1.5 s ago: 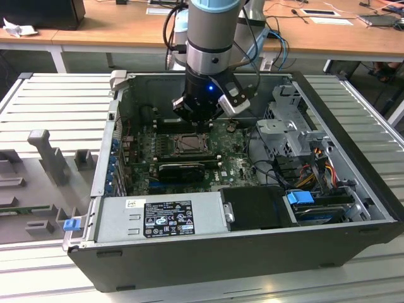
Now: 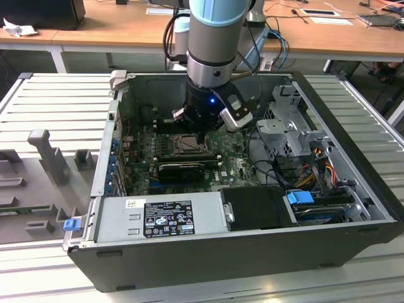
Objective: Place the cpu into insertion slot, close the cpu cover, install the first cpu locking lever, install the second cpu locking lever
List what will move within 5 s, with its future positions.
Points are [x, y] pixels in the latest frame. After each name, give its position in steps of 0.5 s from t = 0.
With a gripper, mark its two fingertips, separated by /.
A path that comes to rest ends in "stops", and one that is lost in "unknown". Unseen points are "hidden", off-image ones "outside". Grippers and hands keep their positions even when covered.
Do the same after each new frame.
metal cpu locking lever: [201, 146] [199, 147] [197, 148] [195, 148] [193, 149] [192, 150] [191, 151] stops
gripper: [200, 142]/[200, 142] [198, 145]/[198, 145] [191, 148]/[191, 148] [184, 149]/[184, 149] [183, 152]/[183, 153] [182, 152]/[181, 152] [177, 152]/[177, 152] [175, 151]/[175, 151] [175, 151]/[174, 151] [175, 153]/[174, 153] [175, 155]/[174, 155]

